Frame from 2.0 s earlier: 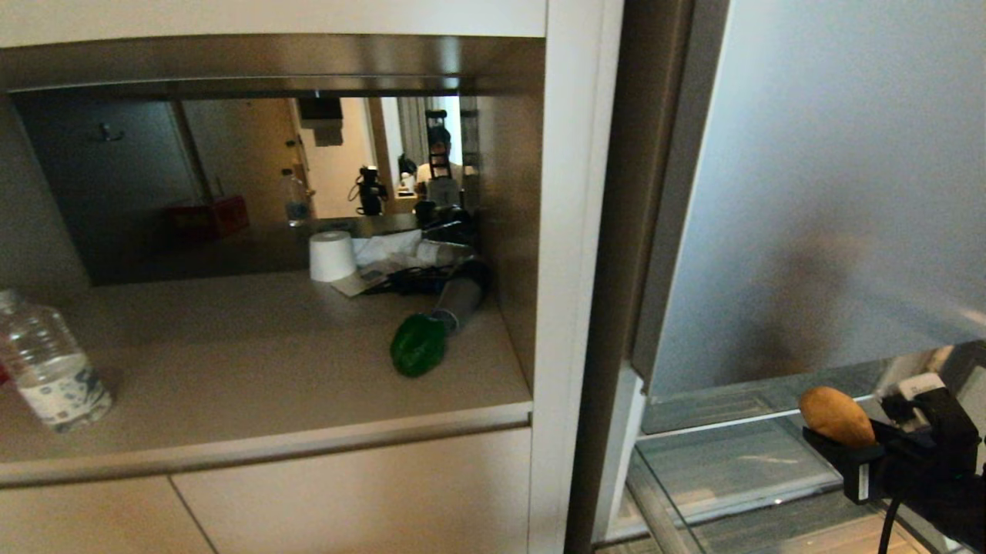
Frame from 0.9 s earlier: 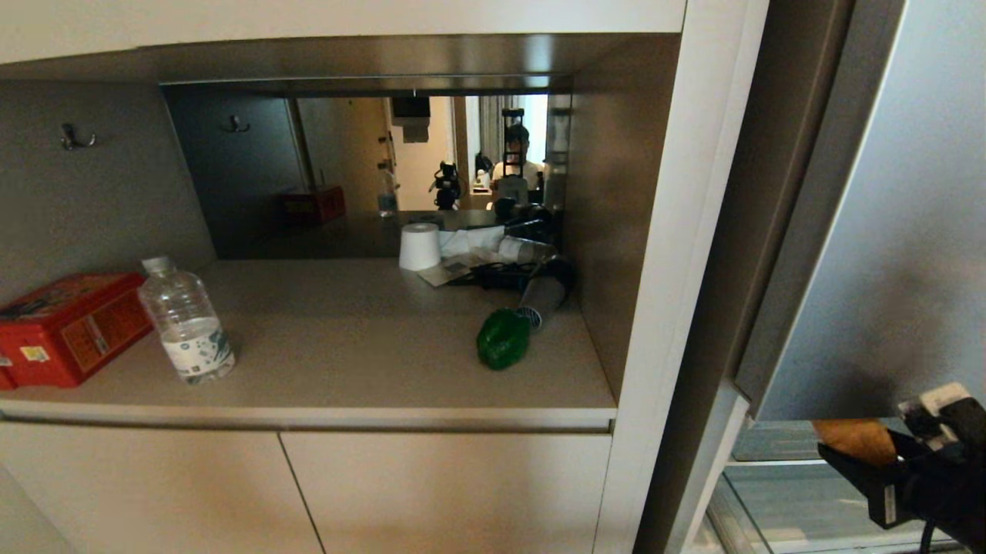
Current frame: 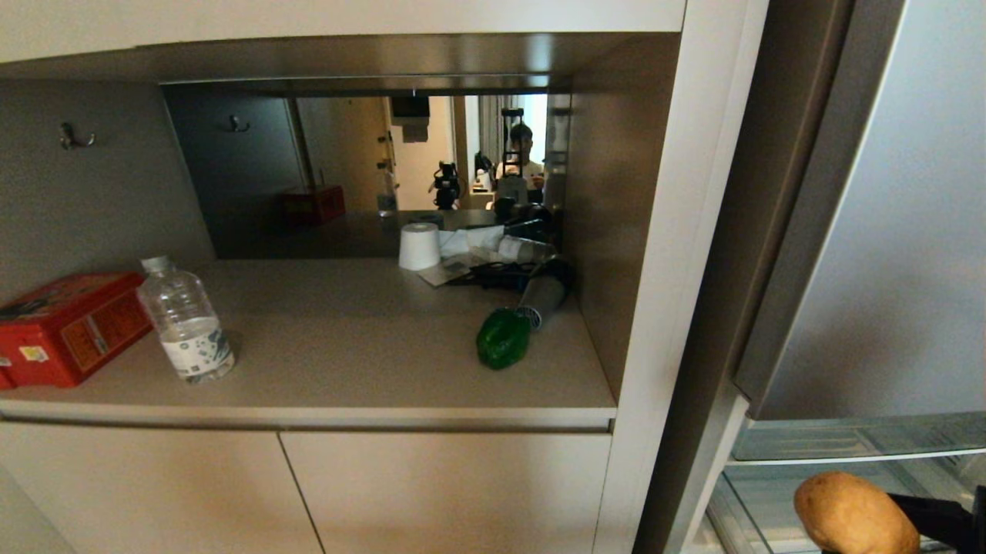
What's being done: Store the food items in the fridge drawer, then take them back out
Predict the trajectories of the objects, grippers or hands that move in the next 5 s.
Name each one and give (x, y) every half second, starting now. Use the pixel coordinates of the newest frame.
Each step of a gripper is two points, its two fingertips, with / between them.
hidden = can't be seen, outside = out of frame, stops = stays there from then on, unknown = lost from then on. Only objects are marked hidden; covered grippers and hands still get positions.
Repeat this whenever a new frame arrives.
brown potato: (857, 520) (787, 550) (636, 477) (562, 380) (508, 291) (466, 268) (439, 277) (441, 296) (442, 308) (445, 320) (447, 331)
robot's right gripper: (838, 544)/(850, 490) outside/(782, 544) (614, 521)/(631, 458) (546, 395)/(577, 358) (498, 304)/(536, 284) (456, 279)/(492, 262) (431, 288)/(465, 272) (435, 306)/(466, 290) (439, 318)/(469, 302) (439, 333)/(481, 309) (437, 337)/(485, 310)

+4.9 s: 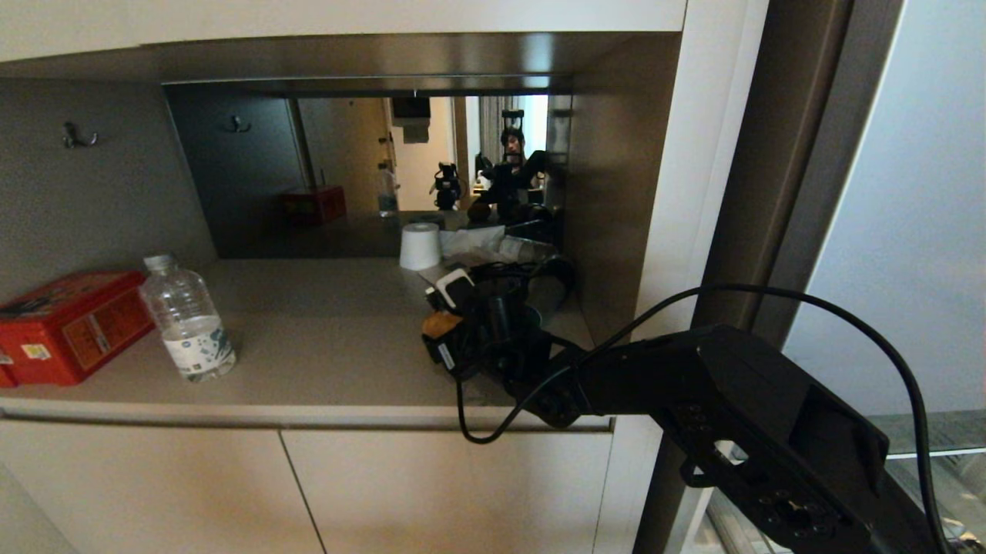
robot's right gripper: (437, 337)/(485, 310) (433, 325)/(486, 297) (425, 300)/(486, 269) (472, 294)/(508, 275) (651, 327)/(653, 325) (924, 438)/(926, 437) outside outside outside outside outside

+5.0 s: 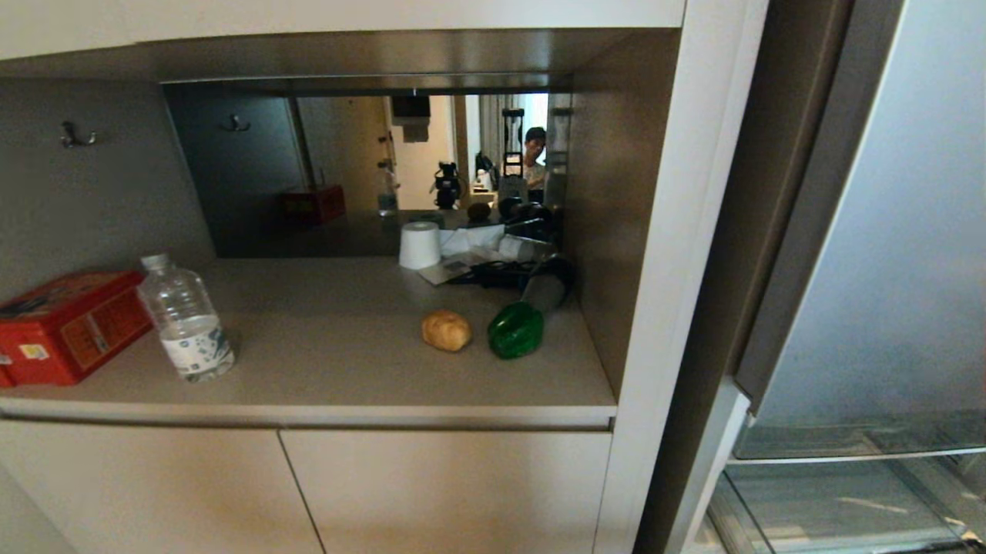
clear plastic fridge drawer: (869, 520) (860, 508) (847, 494) stops
robot's right gripper: outside (962, 535)/(963, 536) (897, 482)/(898, 483) (943, 490)/(944, 491) outside outside outside outside outside outside outside

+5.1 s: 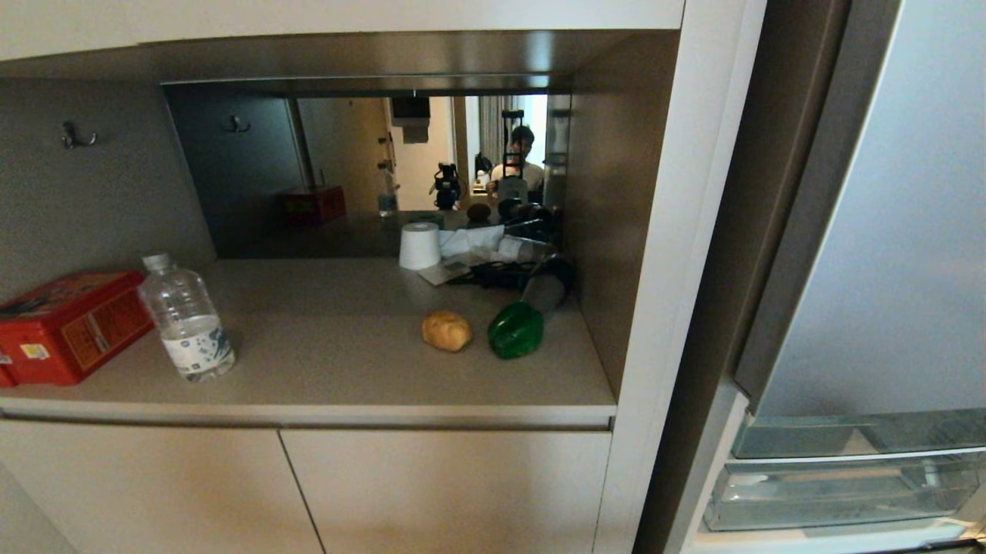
brown potato: (447, 331) (439, 331) (402, 331) (379, 329) (362, 334) (196, 376) hidden hidden hidden hidden hidden
green bell pepper: (516, 331) (508, 331) (470, 331) (445, 329) (430, 331) (282, 360) (100, 425) hidden hidden (2, 440) (39, 400)
clear plastic fridge drawer: (847, 494) (840, 494) (804, 494) (781, 494) (764, 491) (626, 453) (504, 446) (417, 455) (398, 446) (407, 417) (417, 391)
small fridge door with grey seal: hidden hidden hidden (983, 536) (977, 526) (923, 469) (833, 449) (759, 434) (720, 415) (699, 392) (678, 369)

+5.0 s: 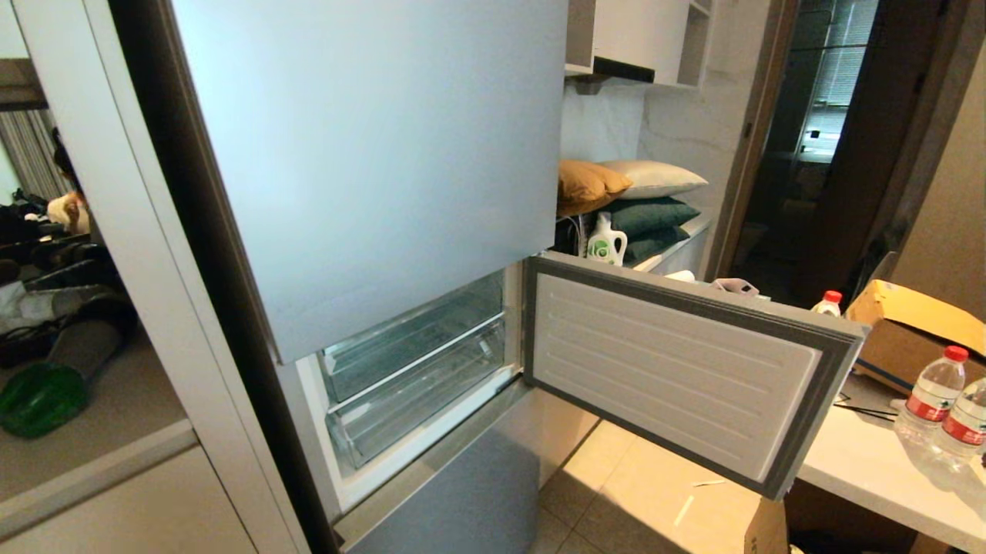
robot's right gripper: outside outside outside outside outside outside (898, 352)/(899, 352) (870, 348)/(871, 348) (866, 363)/(867, 364) (901, 362)/(902, 362) (914, 341)/(915, 341)

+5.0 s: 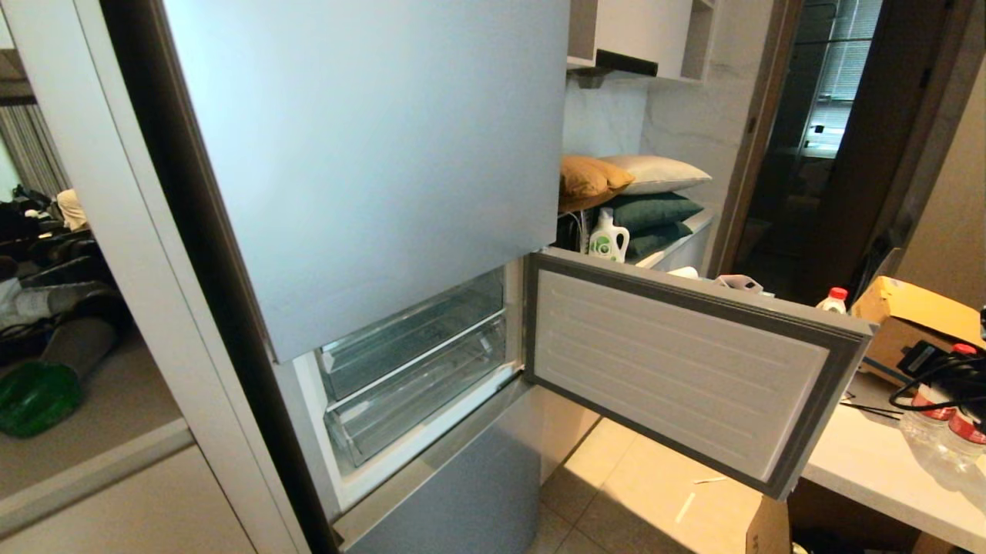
robot's right gripper: (914, 341)/(915, 341) (880, 343)/(881, 343) (871, 354)/(872, 355) (900, 358)/(901, 358) (909, 341)/(910, 341) (878, 347)/(879, 347) (865, 351)/(866, 351) (859, 358)/(860, 358) (885, 347)/(886, 348) (854, 348)/(855, 349) (838, 369)/(838, 370)

